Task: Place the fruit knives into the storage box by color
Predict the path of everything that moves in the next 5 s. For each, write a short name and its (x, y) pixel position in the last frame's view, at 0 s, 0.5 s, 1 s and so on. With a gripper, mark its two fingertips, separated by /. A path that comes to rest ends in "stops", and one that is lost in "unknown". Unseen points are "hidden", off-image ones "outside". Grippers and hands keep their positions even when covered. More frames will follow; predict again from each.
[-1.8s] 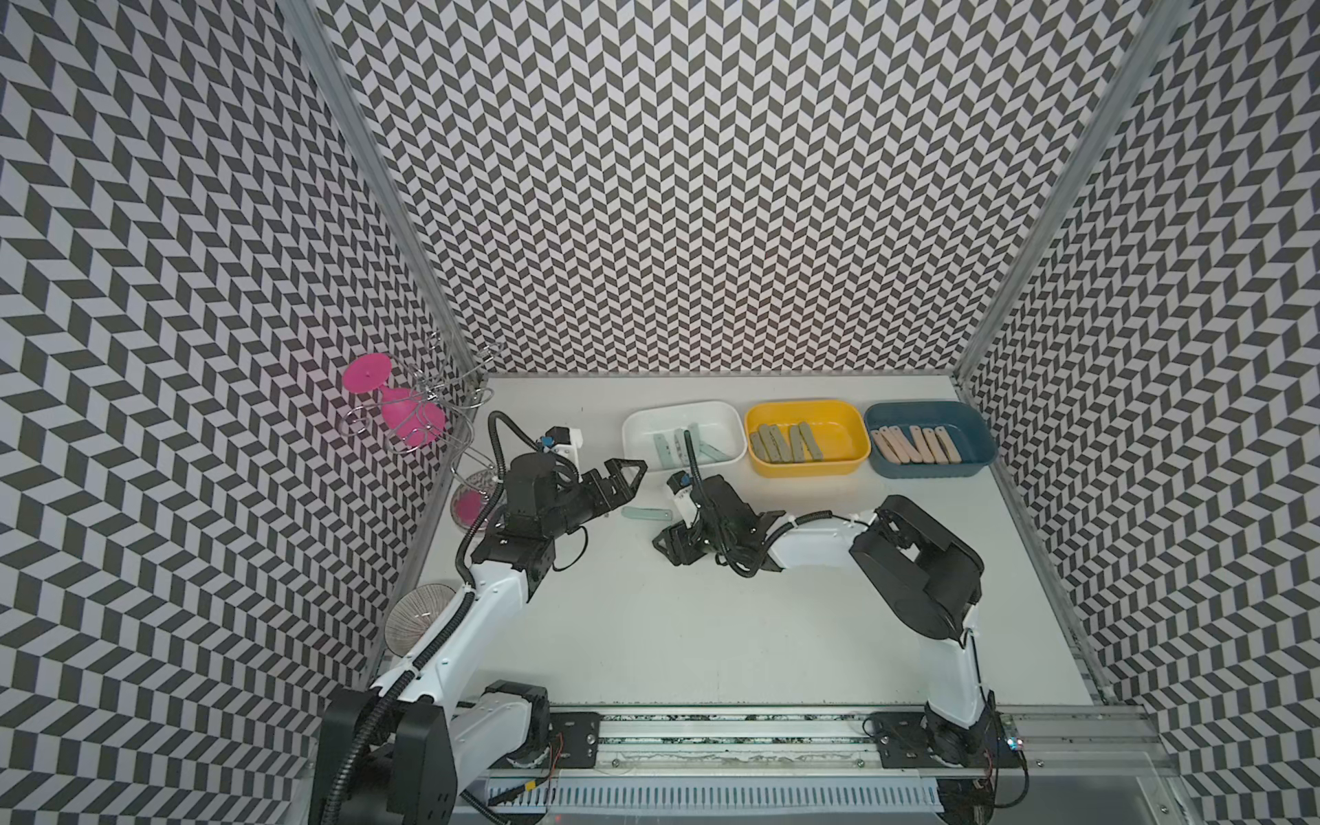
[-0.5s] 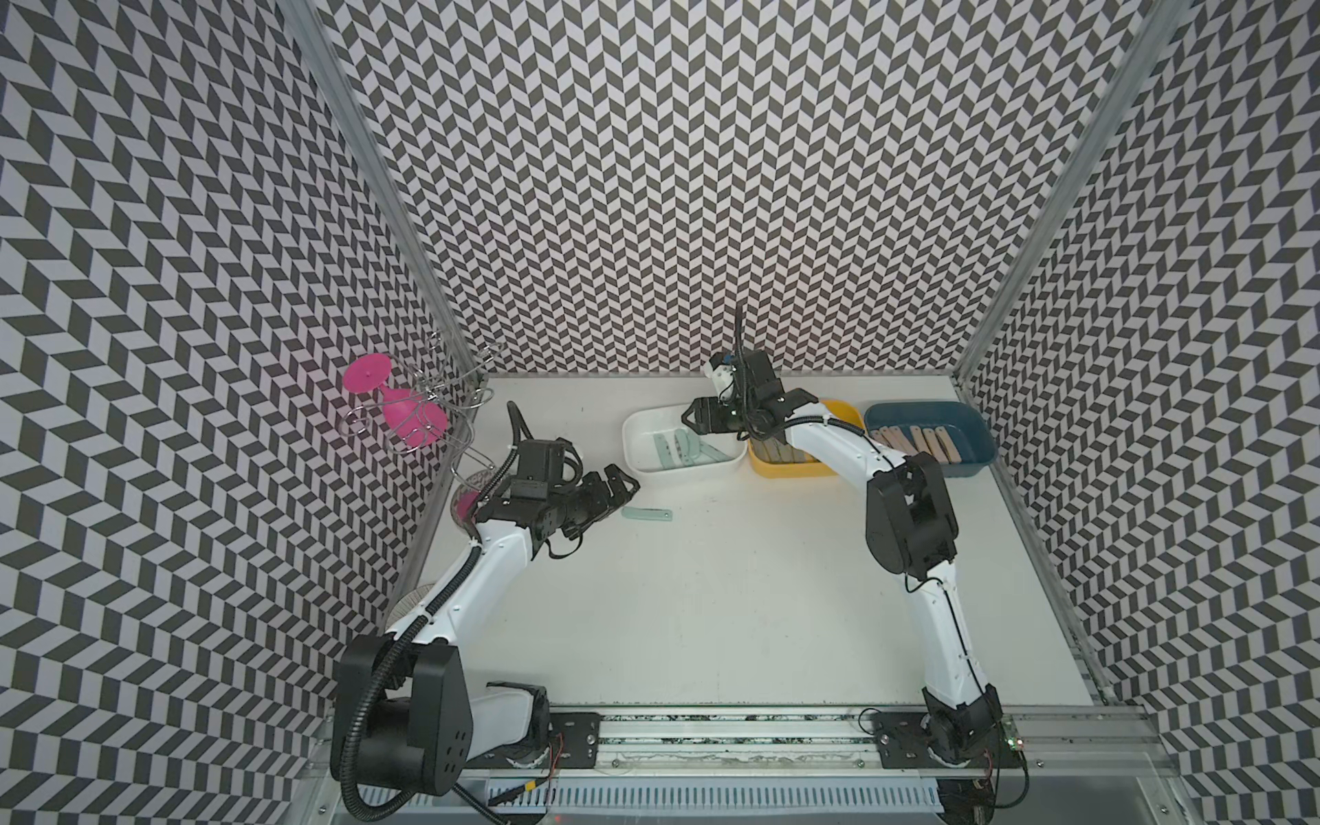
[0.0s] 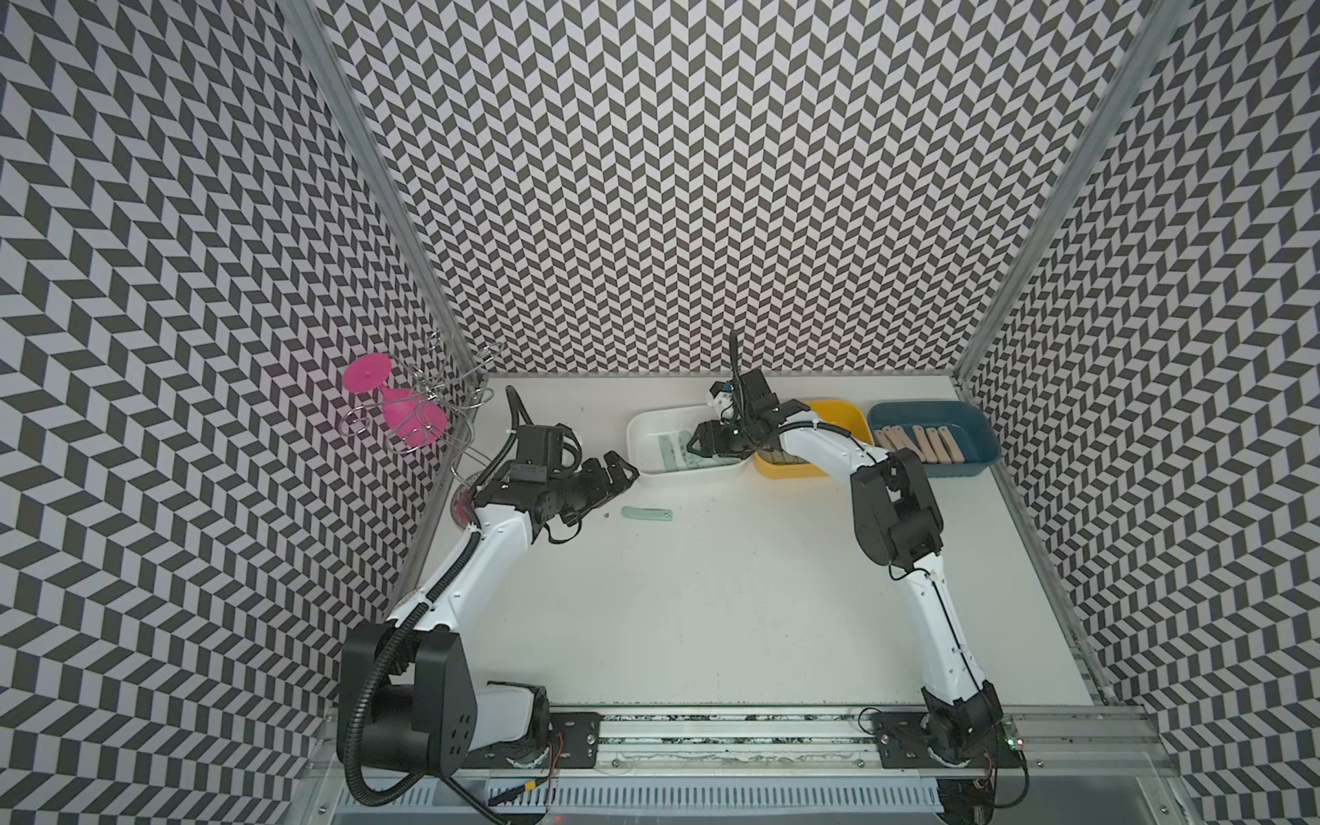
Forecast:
white storage box: (689, 441) (695, 454) (692, 465) (695, 468) (699, 475) (721, 510) (742, 546) stops
mint green fruit knife: (666, 452) (672, 464) (665, 480) (666, 485) (670, 492) (690, 529) (710, 566) stops
mint green fruit knife: (683, 448) (685, 462) (677, 478) (681, 483) (685, 490) (705, 527) (726, 564) stops
mint green fruit knife: (697, 445) hidden hidden (696, 483) (701, 490) (720, 529) (739, 568) stops
mint green fruit knife: (714, 456) hidden hidden (712, 489) hidden hidden hidden hidden hidden (771, 582) (771, 582)
robot's left gripper: (601, 497)/(637, 473) (596, 503)/(632, 478) (593, 510)/(629, 484) (591, 500)/(627, 474) (595, 493)/(630, 467) (594, 492)/(629, 466) (602, 513)/(636, 488) (607, 522)/(641, 497) stops
robot's right gripper: (689, 447)/(709, 446) (686, 490)/(704, 487) (687, 501)/(706, 497) (674, 447)/(697, 445) (695, 492)/(713, 490) (709, 533)/(727, 528) (753, 591)/(777, 586) (733, 584)/(760, 581) (716, 559)/(742, 558) (730, 540)/(756, 537) (736, 568)/(763, 563)

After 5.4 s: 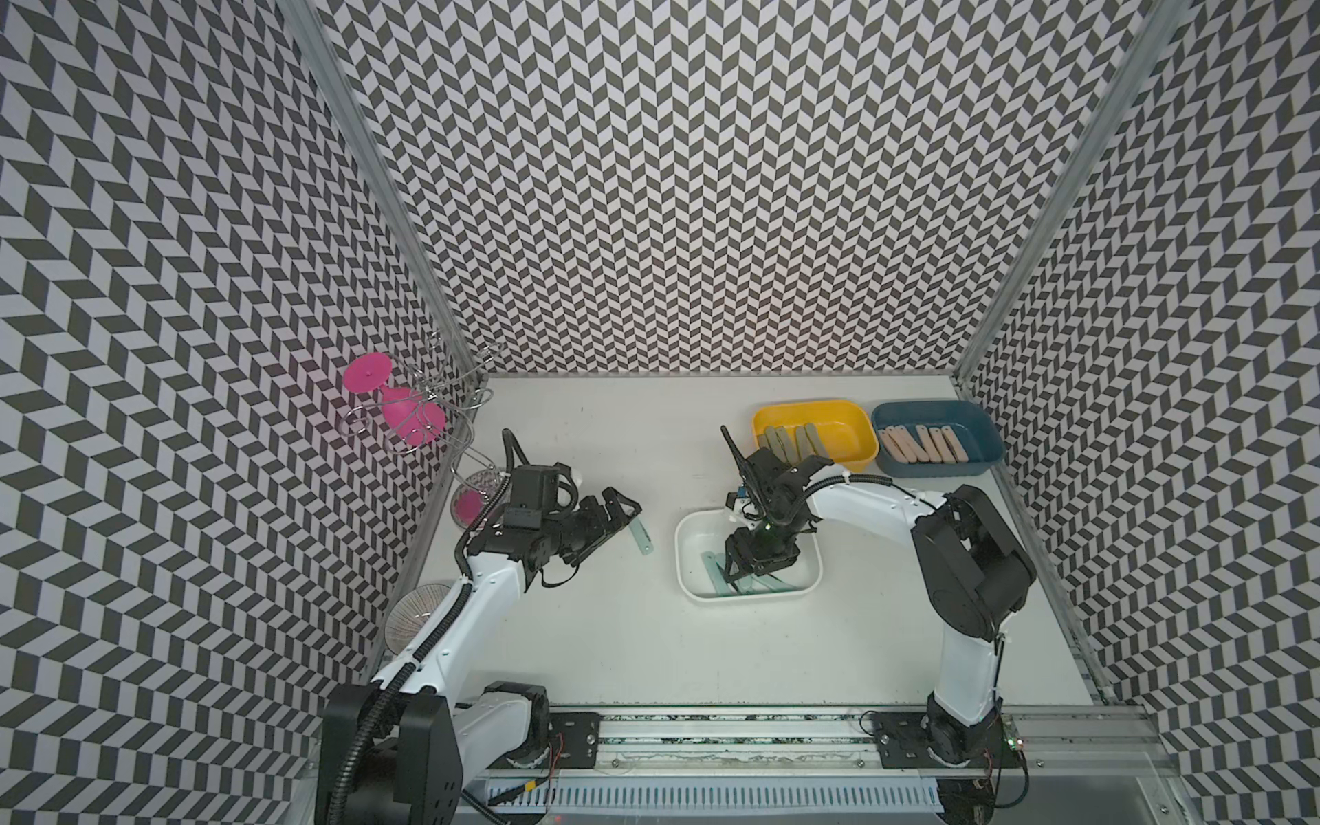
white storage box: (749, 553) (749, 553) (749, 534) (749, 520) (751, 546) (753, 563) (753, 563) (753, 563) (752, 547) (751, 526) (751, 526)
mint green fruit knife: (714, 573) (712, 571) (713, 553) (714, 538) (714, 564) (714, 582) (714, 582) (714, 582) (713, 567) (712, 549) (712, 549)
mint green fruit knife: (728, 573) (728, 571) (728, 553) (728, 538) (729, 562) (730, 577) (730, 578) (730, 579) (728, 565) (726, 544) (726, 544)
mint green fruit knife: (745, 571) hidden hidden (749, 534) (749, 555) (750, 570) hidden hidden hidden (734, 534) (734, 535)
mint green fruit knife: (771, 582) (775, 582) (779, 563) (782, 549) (784, 573) (786, 590) (786, 590) (786, 590) (785, 567) (784, 536) (784, 536)
robot's right gripper: (726, 579)/(752, 573) (722, 588)/(747, 581) (730, 572)/(758, 563) (735, 536)/(763, 531) (737, 588)/(761, 580) (743, 557)/(770, 552) (750, 577)/(779, 567) (743, 601)/(770, 581) (776, 581)/(801, 559) (755, 534)/(784, 522) (728, 510)/(756, 504)

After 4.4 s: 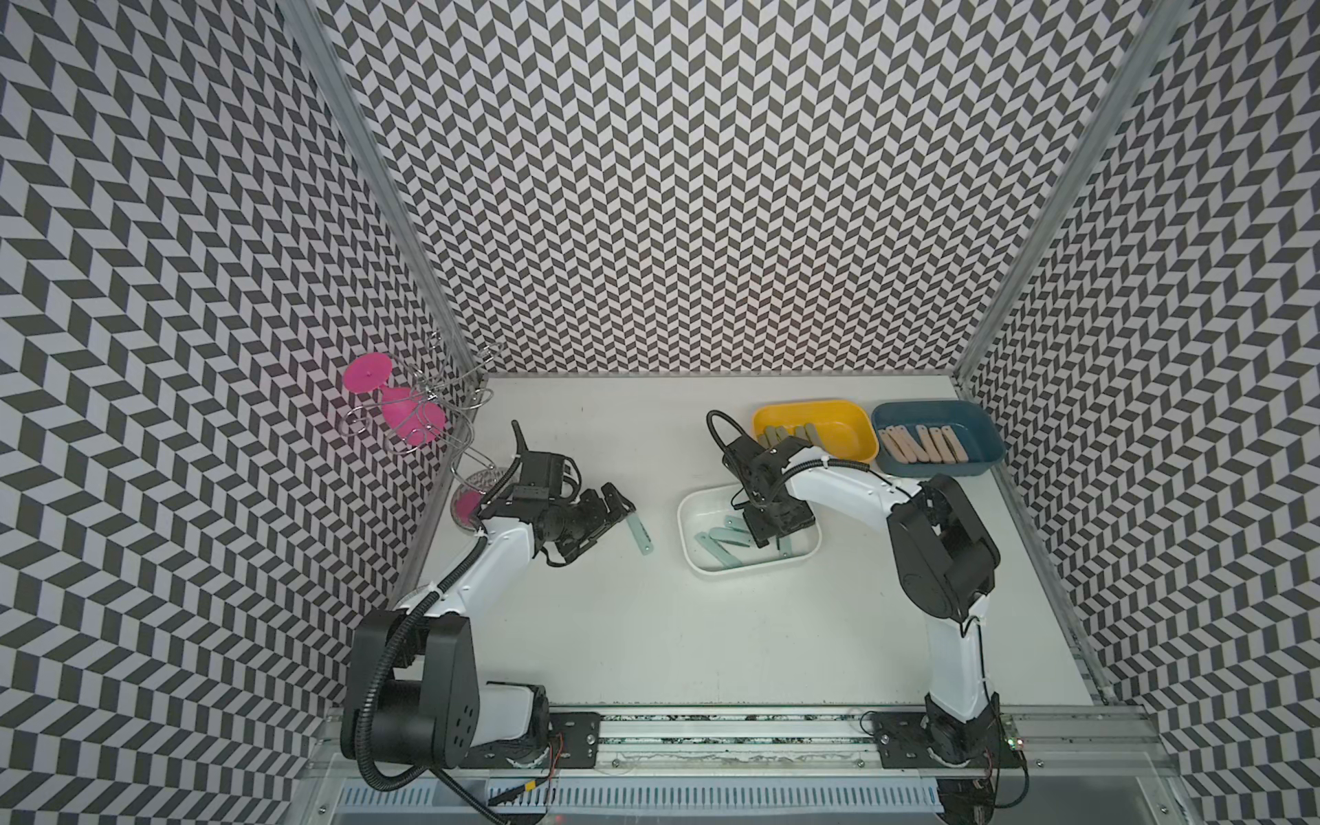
robot's left gripper: (598, 537)/(633, 507) (595, 535)/(631, 506) (595, 531)/(630, 502) (597, 529)/(632, 501) (601, 528)/(636, 500) (600, 526)/(636, 500) (560, 524)/(593, 493) (541, 513)/(572, 482) stops
robot's right gripper: (763, 539)/(792, 525) (730, 514)/(758, 507) (732, 533)/(762, 527) (729, 543)/(758, 538) (723, 549)/(749, 546) (716, 509)/(745, 505) (657, 494)/(681, 484) (613, 538)/(636, 524) (618, 520)/(640, 508) (622, 521)/(640, 512) (625, 528)/(631, 524)

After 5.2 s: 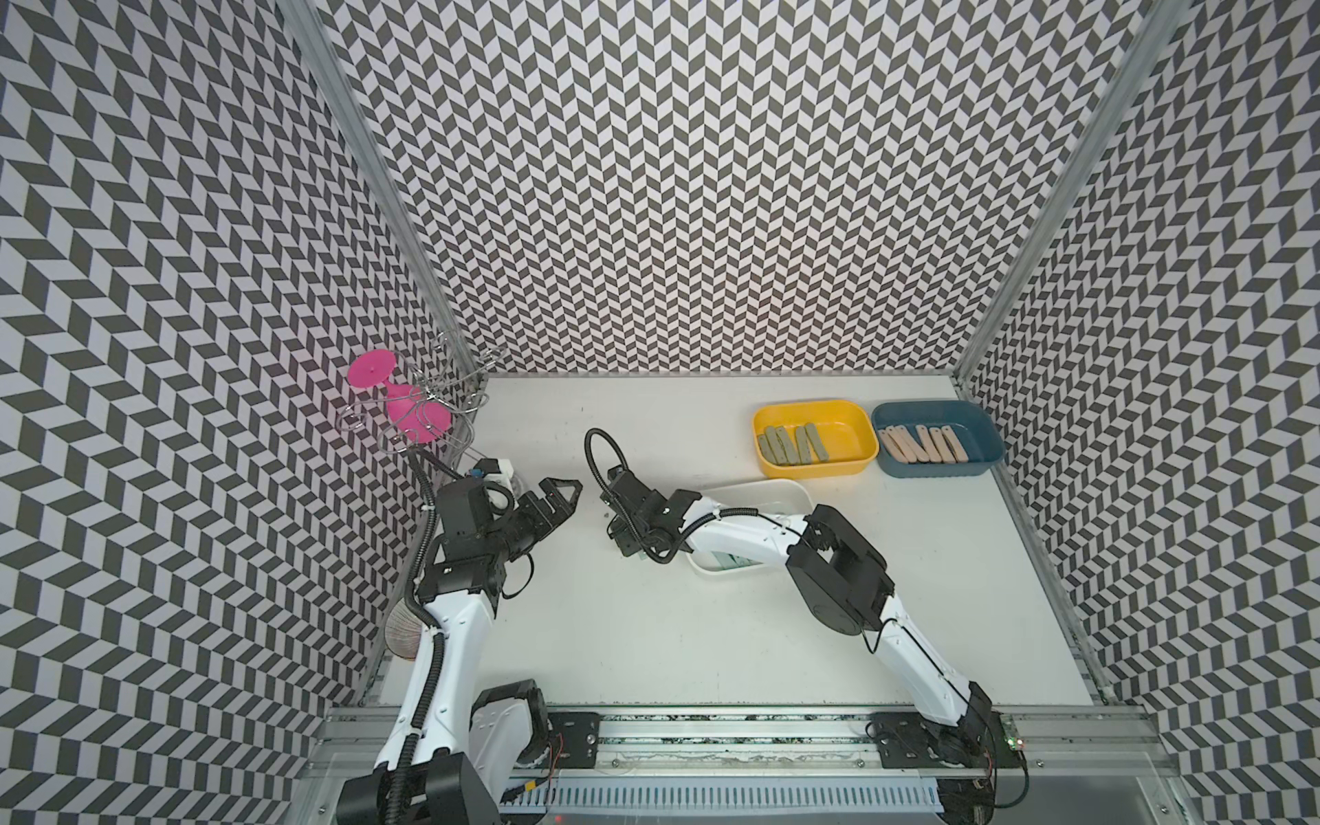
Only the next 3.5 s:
robot's left gripper: (549, 511)/(580, 484) (556, 510)/(587, 484) (579, 503)/(611, 481) (588, 503)/(623, 483) (574, 487)/(613, 468) (506, 510)/(561, 499) (530, 489)/(581, 487) (528, 471)/(579, 470)
robot's right gripper: (624, 529)/(631, 525) (624, 480)/(632, 477) (746, 478)/(753, 477) (753, 510)/(760, 508) (736, 497)/(782, 488) (859, 473)/(914, 483) (889, 493)/(942, 503) (878, 465)/(931, 470)

